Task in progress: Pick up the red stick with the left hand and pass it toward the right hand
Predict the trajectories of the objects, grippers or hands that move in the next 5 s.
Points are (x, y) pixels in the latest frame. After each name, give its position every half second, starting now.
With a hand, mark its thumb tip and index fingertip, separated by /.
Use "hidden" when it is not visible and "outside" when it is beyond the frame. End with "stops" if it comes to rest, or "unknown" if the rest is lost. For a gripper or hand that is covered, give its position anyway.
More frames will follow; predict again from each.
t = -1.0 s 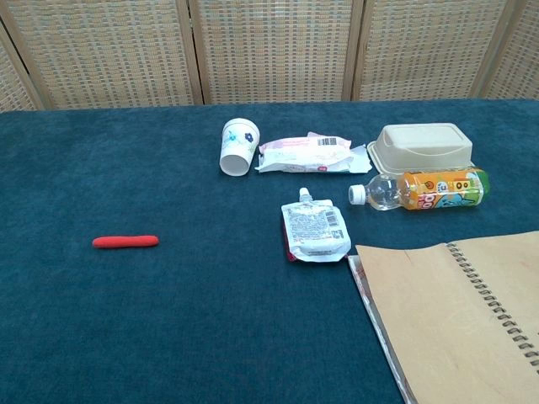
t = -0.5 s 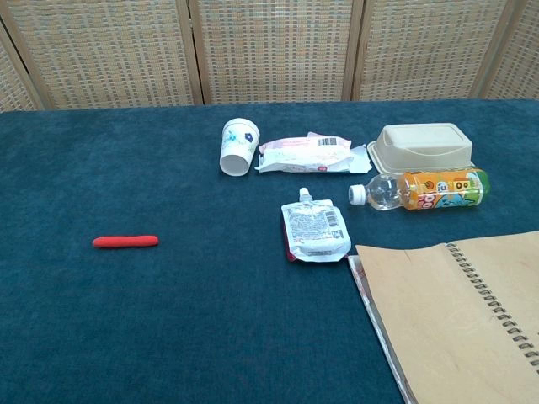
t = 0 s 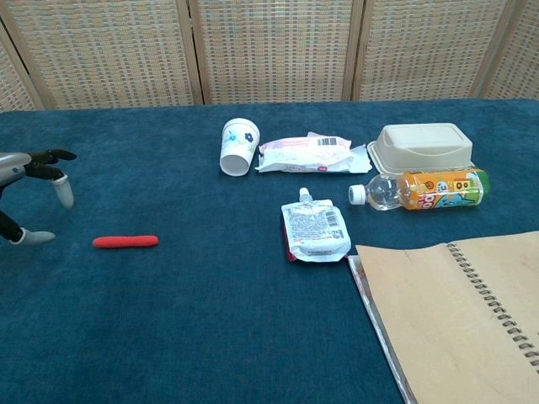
red clay stick: (125, 242) (125, 242) (125, 242) (125, 242) (127, 242) (126, 242) (122, 239) (120, 213) (180, 143) (286, 94) (346, 103)
left robot hand: (54, 236)/(69, 207) (90, 245)/(102, 226) (103, 252)/(113, 234) (106, 249)/(113, 235) (109, 247)/(115, 237) (110, 248)/(113, 239) (107, 246)/(109, 237) (104, 221)/(108, 214) (167, 165)/(170, 152) (270, 121)/(273, 110) (326, 128)/(328, 119)

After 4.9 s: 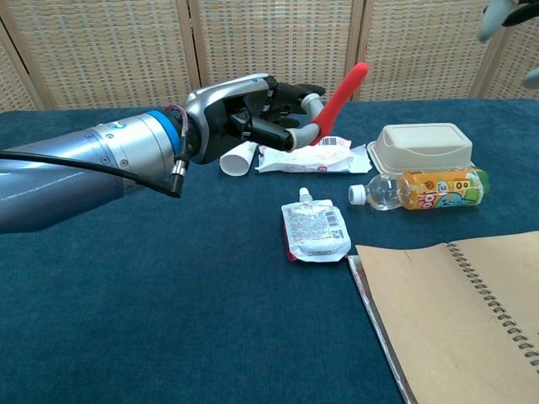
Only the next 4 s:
red clay stick: (339, 103) (378, 104) (382, 108) (384, 110) (383, 111) (385, 114) (386, 112) (387, 87) (156, 62)
left robot hand: (318, 128)/(321, 118) (355, 130)/(357, 121) (359, 134)/(361, 124) (362, 136)/(363, 126) (362, 138)/(363, 128) (361, 136)/(364, 125) (361, 131)/(364, 121) (320, 120)/(325, 118) (134, 67)/(138, 63)
right robot hand: (524, 82)/(482, 40) (427, 76)/(402, 49) (411, 88)/(390, 64) (402, 96)/(386, 75) (403, 82)/(388, 80) (403, 88)/(391, 88) (408, 81)/(397, 89) (442, 47)/(430, 62) outside

